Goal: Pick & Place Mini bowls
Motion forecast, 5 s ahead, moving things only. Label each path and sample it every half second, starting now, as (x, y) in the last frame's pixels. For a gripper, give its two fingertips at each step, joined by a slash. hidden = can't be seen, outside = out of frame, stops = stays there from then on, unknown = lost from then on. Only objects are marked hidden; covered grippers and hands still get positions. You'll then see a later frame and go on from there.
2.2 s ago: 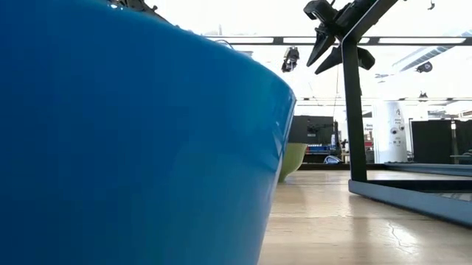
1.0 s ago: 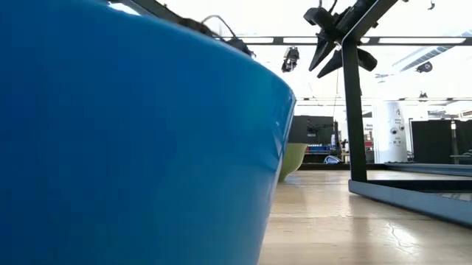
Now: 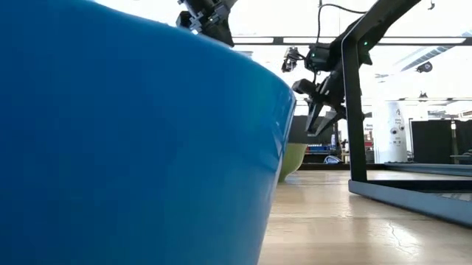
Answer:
robot's left gripper: (227, 48)/(231, 47) (222, 52)/(227, 51) (220, 53)/(225, 52) (219, 53)/(222, 53) (218, 54)/(221, 54) (217, 54)/(221, 54) (217, 54)/(221, 54) (217, 54)/(221, 54) (217, 54)/(221, 54) (218, 54)/(221, 54) (216, 50)/(220, 49)
robot's right gripper: (306, 130)/(314, 134) (298, 124)/(304, 128) (304, 127)/(302, 128) (295, 144)/(293, 143) (289, 147)/(288, 146) (287, 148)/(285, 147) (292, 152)/(290, 151) (290, 152)/(289, 150) (290, 152)/(288, 150) (287, 158)/(285, 157) (281, 161)/(281, 160)

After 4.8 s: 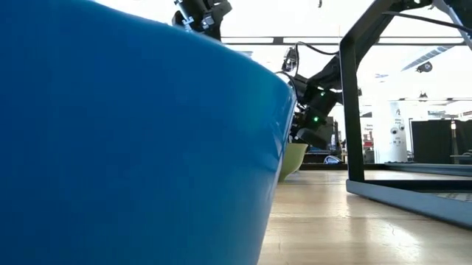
small blue bowl: hidden hidden (282, 135) (336, 98) (390, 61) (440, 35) (469, 46) hidden hidden hidden hidden
robot's left gripper: (217, 53)/(221, 53) (214, 44)/(218, 43) (213, 43)/(217, 42) (213, 43)/(217, 42) (221, 38)/(224, 36) (231, 16)/(233, 13) (237, 3)/outside stops
robot's right gripper: (282, 163)/(280, 162) (282, 153)/(282, 153) (282, 131)/(282, 131) (305, 90)/(305, 90) (368, 44)/(368, 44) outside outside outside outside outside outside

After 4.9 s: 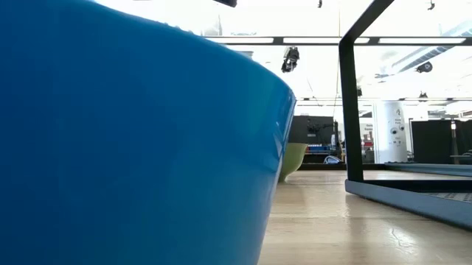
green bowl: (274, 161) (274, 161) (274, 161) (274, 161) (274, 161) (274, 161) (274, 161) (274, 161) (274, 161) (280, 161) (305, 161)
robot's left gripper: (235, 4)/outside (235, 4)/outside (234, 6)/(236, 1) (234, 6)/(236, 2) (233, 6)/(235, 2) (234, 8)/(236, 4) (228, 61)/(231, 58) (209, 123)/(216, 121) (212, 159)/(218, 157) (233, 174)/(239, 173) (262, 175)/(270, 175)

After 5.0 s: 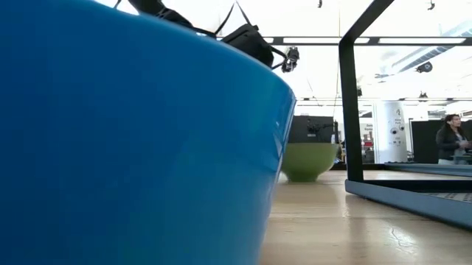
green bowl: (305, 161) (321, 161) (321, 161) (321, 161) (321, 161) (321, 161) (321, 161) (321, 161) (320, 156) (335, 136) (374, 96)
robot's left gripper: (262, 175)/(270, 175) (277, 165)/(284, 163) (259, 121)/(265, 119) (256, 87)/(262, 84) (253, 60)/(259, 55) (252, 55)/(258, 50) (251, 56)/(257, 51) (251, 56)/(257, 51) (251, 56)/(256, 52) (249, 58)/(255, 53) (248, 59)/(253, 55)
robot's right gripper: outside outside (373, 7)/(375, 10) (345, 55)/(357, 63) (336, 101)/(350, 109) (334, 129)/(349, 135) (333, 156)/(347, 160) (331, 171)/(343, 174) (331, 167)/(332, 168) (335, 147)/(335, 147) (371, 105)/(371, 106)

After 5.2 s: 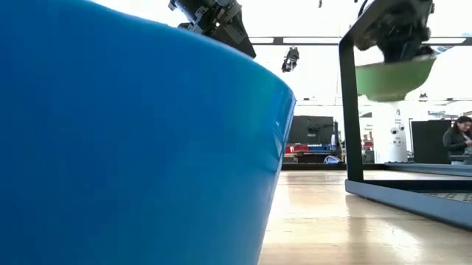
robot's right gripper: (388, 89)/(389, 90) (464, 39)/(463, 40) outside outside outside outside outside outside outside outside outside

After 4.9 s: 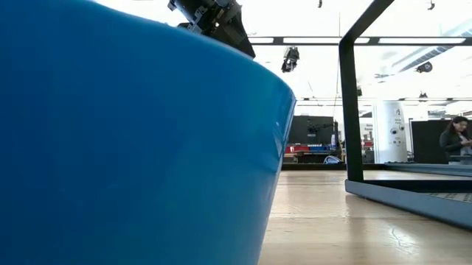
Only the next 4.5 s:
robot's left gripper: (247, 60)/(253, 55) (247, 60)/(253, 55) (244, 62)/(250, 58) (213, 50)/(218, 45) (183, 66)/(189, 64) (167, 107)/(173, 106) (168, 137)/(173, 136) (170, 154)/(176, 154) (171, 162)/(172, 162) (185, 139)/(185, 139)

